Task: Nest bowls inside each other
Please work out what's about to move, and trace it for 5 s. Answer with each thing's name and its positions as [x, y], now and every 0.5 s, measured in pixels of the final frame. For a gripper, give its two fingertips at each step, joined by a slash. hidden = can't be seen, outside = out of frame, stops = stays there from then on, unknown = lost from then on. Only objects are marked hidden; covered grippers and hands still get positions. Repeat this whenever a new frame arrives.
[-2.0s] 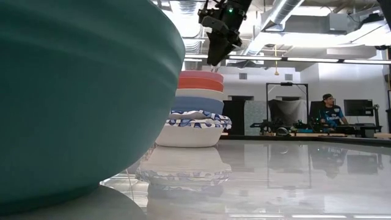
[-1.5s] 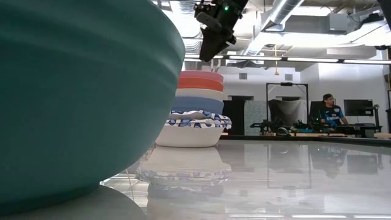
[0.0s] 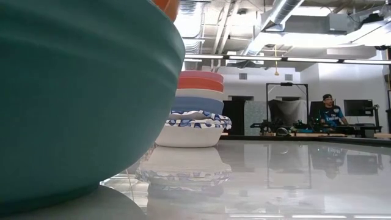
orange bowl: [158, 4] [167, 9] [167, 11] [169, 16] [174, 22] [175, 21] [174, 22] [174, 23] [178, 23] [181, 28] [188, 35]
robot's left gripper: [133, 5]/[133, 5] [146, 7]/[146, 7] [143, 17]/[143, 17] [143, 18]/[143, 18] [151, 29]/[151, 29] [152, 25]/[152, 25] [150, 26]/[150, 26] [151, 25]/[151, 25] [151, 26]/[151, 26] [154, 27]/[156, 27] [149, 26]/[160, 28]
robot's right gripper: outside outside outside outside outside [179, 15]/[189, 12] outside [185, 17]/[194, 12] [192, 20]/[196, 19] [196, 21]/[196, 21] [200, 26]/[200, 26]

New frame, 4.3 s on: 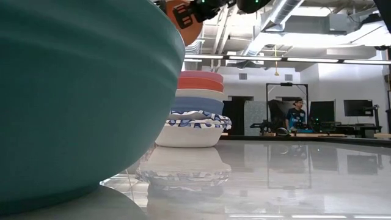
orange bowl: [181, 24] [182, 35] [197, 34] [226, 38] [251, 43] [242, 12] [228, 4] [204, 17] [194, 33] [193, 44] [193, 52]
robot's left gripper: [153, 25]/[153, 25] [153, 28]/[159, 28] [144, 21]/[155, 22] [138, 15]/[147, 12] [135, 21]/[140, 17] [120, 19]/[120, 9] [116, 4]/outside [122, 27]/[119, 11] [125, 42]/[122, 26] [125, 41]/[122, 25] [124, 47]/[123, 32]
robot's right gripper: [196, 20]/[196, 20] [196, 25]/[196, 25] [212, 24]/[212, 24] [238, 44]/[238, 44] [257, 58]/[257, 58] [242, 30]/[242, 31] [215, 10]/[214, 11] [197, 38]/[197, 39] [195, 49]/[195, 50] [203, 59]/[203, 60] [197, 58]/[197, 58]

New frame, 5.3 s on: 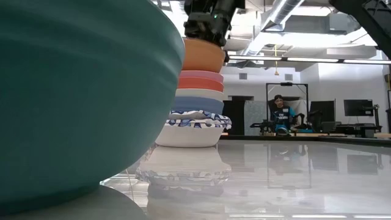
orange bowl: [194, 57] [191, 64] [191, 68] [189, 73] [188, 77] stops
robot's left gripper: [122, 52]/[121, 38] [121, 54]/[120, 39] [121, 54]/[120, 39] [121, 56]/[120, 42] [120, 55]/[119, 40] [120, 54]/[119, 39] [120, 52]/[118, 38] [113, 54]/[103, 39] [107, 45]/[91, 28] [97, 50]/[84, 28] [78, 80]/[62, 60]
robot's right gripper: [198, 69]/[199, 69] [197, 75]/[197, 75] [198, 82]/[199, 82] [197, 81]/[198, 82] [196, 79]/[199, 83] [206, 81]/[209, 86] [205, 66]/[209, 70] [231, 17]/[234, 22] outside outside outside

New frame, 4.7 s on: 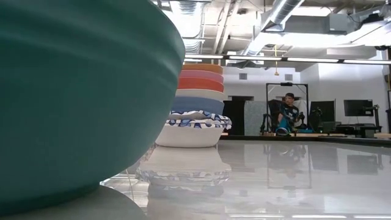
teal bowl: [70, 93] [70, 93] [70, 93] [70, 93] [70, 93] [70, 93] [70, 93] [75, 93] [86, 94] [92, 95] [95, 96]
robot's left gripper: [84, 67]/[70, 47] [81, 73]/[64, 52] [83, 79]/[73, 64] [83, 76]/[71, 57] [75, 76]/[59, 55] [76, 78]/[60, 58] [73, 82]/[58, 64] [86, 80]/[75, 64] [85, 98]/[70, 86] [79, 90]/[60, 71] [90, 64]/[61, 30]

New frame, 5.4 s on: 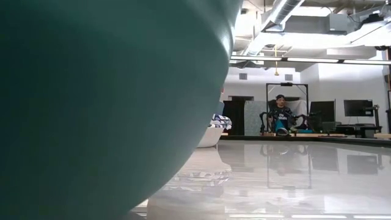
teal bowl: [97, 97] [88, 95] [80, 94] [58, 86] [62, 64] [84, 35] [75, 1] hidden hidden hidden [199, 10]
robot's left gripper: [99, 72]/[75, 33] [94, 84]/[74, 51] [56, 121]/[22, 95] [61, 113]/[60, 112] [98, 82]/[98, 82] [114, 40]/[114, 40] outside outside outside outside [189, 7]/[189, 7]

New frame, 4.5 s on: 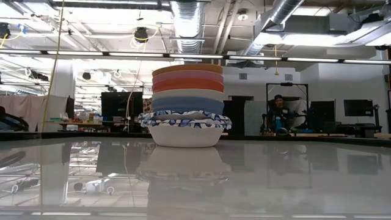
teal bowl: hidden [199, 10] [187, 24] [178, 33] [176, 34] [181, 39] [189, 48] [196, 56] [199, 29] [197, 32] [195, 43]
robot's left gripper: outside [189, 7]/[189, 7] [174, 26]/[174, 26] [162, 34]/[162, 34] [161, 34]/[161, 34] [164, 35]/[165, 35] [167, 44]/[172, 45] [151, 29]/[157, 28] [136, 18]/[134, 6] [132, 18]/[127, 2] [130, 17]/[126, 2]
robot's right gripper: outside outside [213, 4]/[222, 5] [190, 4]/[198, 3] [188, 24]/[198, 20] [200, 32]/[201, 32] [204, 39]/[204, 39] [205, 61]/[205, 61] [208, 49]/[208, 50] [201, 49]/[201, 49] [201, 72]/[201, 72]

